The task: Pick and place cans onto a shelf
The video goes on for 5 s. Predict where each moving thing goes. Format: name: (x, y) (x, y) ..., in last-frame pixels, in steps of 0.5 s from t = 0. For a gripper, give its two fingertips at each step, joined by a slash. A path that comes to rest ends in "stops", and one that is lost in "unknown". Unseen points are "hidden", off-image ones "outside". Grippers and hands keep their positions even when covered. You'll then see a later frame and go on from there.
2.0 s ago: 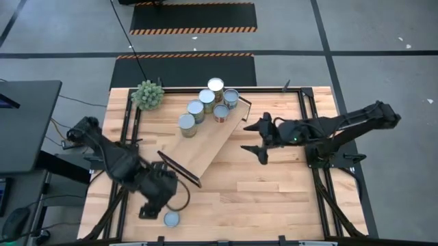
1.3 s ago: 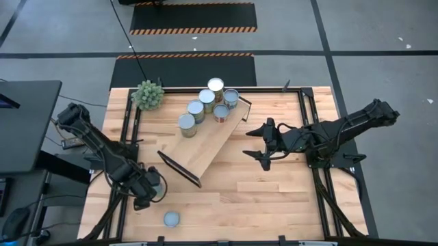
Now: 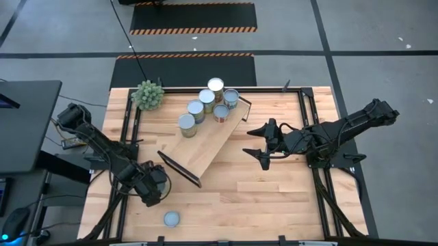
green-labelled can: (158, 187) (162, 191) (183, 199) (214, 172) (211, 159) (209, 146) hidden hidden hidden hidden (208, 139)
robot's left gripper: (159, 180)/(162, 193) (162, 189)/(165, 201) (182, 191)/(184, 203) (210, 163)/(214, 176) (213, 131)/(217, 144) (209, 139)/(209, 152) (211, 132)/(210, 149) (219, 118)/(220, 136) (215, 115)/(216, 134) (211, 114)/(214, 133) (209, 112)/(212, 131)
robot's right gripper: (243, 149)/(247, 133) (243, 148)/(247, 131) (242, 142)/(247, 126) (249, 137)/(255, 121) (253, 135)/(259, 119) (253, 135)/(258, 118) (253, 135)/(258, 118) (243, 144)/(248, 127) (223, 159)/(226, 142) (210, 167)/(213, 151) (208, 161)/(213, 145)

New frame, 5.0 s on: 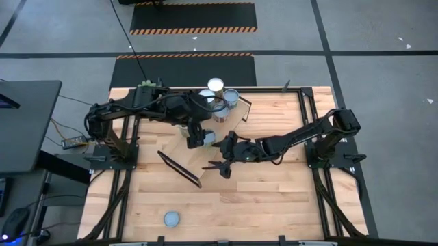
robot's left gripper: (209, 112)/(212, 131) (210, 113)/(212, 132) (207, 114)/(209, 133) (207, 111)/(209, 131) (205, 111)/(207, 131) (205, 111)/(207, 131) (192, 136)/(190, 155) (198, 139)/(196, 157) (190, 151)/(190, 169) (186, 149)/(189, 166) (182, 144)/(185, 162)
robot's right gripper: (208, 161)/(213, 145) (210, 143)/(217, 129) (206, 151)/(211, 134) (205, 140)/(210, 124) (206, 138)/(208, 121) (210, 135)/(212, 119) (215, 141)/(217, 124) (221, 152)/(222, 135) (216, 158)/(216, 141) (210, 148)/(213, 131) (204, 144)/(208, 124)

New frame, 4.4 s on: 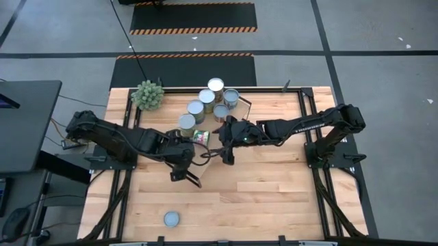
green-labelled can: (201, 137) (201, 137) (201, 137) (201, 137) (208, 137) (226, 140) (245, 149) (262, 160) (268, 164) (268, 160) hidden
robot's left gripper: (186, 148)/(189, 166) (183, 146)/(186, 163) (177, 137)/(182, 154) (177, 139)/(181, 156) (178, 144)/(181, 161) (180, 143)/(184, 160) (182, 143)/(186, 160) (182, 143)/(186, 160) stops
robot's right gripper: (210, 150)/(213, 133) (205, 144)/(209, 125) (198, 145)/(204, 127) (200, 147)/(205, 130) (205, 145)/(208, 131) (224, 144)/(225, 131) (260, 163)/(258, 150) (271, 173)/(267, 160) (273, 172)/(269, 159) (270, 171)/(266, 155) (269, 172)/(272, 155)

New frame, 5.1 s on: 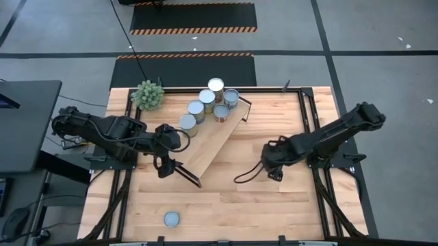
green-labelled can: hidden hidden (265, 156) (265, 157) (264, 157) (263, 152) (261, 146) stops
robot's right gripper: (270, 170)/(275, 154) (272, 175)/(278, 160) (271, 157)/(277, 142) (271, 163)/(277, 148) (265, 163)/(273, 150) (268, 156)/(274, 141) (266, 150)/(273, 137) (266, 161)/(271, 150) (263, 156)/(272, 144) (261, 154)/(269, 141) (257, 149)/(266, 138)

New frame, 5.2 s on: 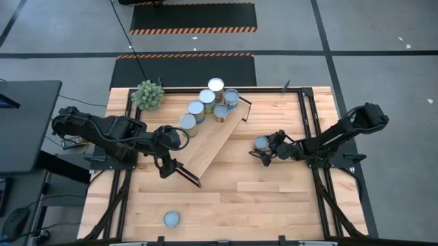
green-labelled can: (261, 144) (254, 145) (247, 146) (238, 143) (226, 138) (215, 132) (213, 132) (215, 132) (214, 131) (213, 129) (212, 128)
robot's right gripper: (254, 149)/(262, 137) (251, 147)/(257, 138) (241, 150)/(245, 139) (230, 149)/(233, 137) (217, 138)/(221, 126) (205, 136)/(209, 123) (206, 139)/(209, 124) (206, 133)/(209, 115) (223, 142)/(227, 125) (218, 143)/(224, 128) (218, 134)/(225, 119)

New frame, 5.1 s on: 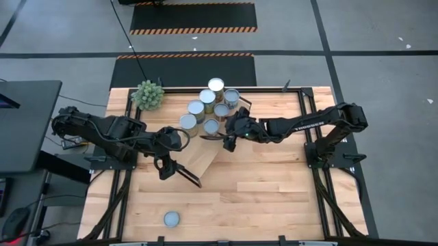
robot's right gripper: (218, 133)/(225, 119) (221, 134)/(224, 118) (224, 125)/(224, 109) (223, 131)/(223, 115) (220, 126)/(222, 111) (229, 129)/(229, 113) (227, 127)/(228, 111) (227, 124)/(229, 108) (227, 127)/(228, 112) (226, 132)/(227, 116) (227, 125)/(228, 109)

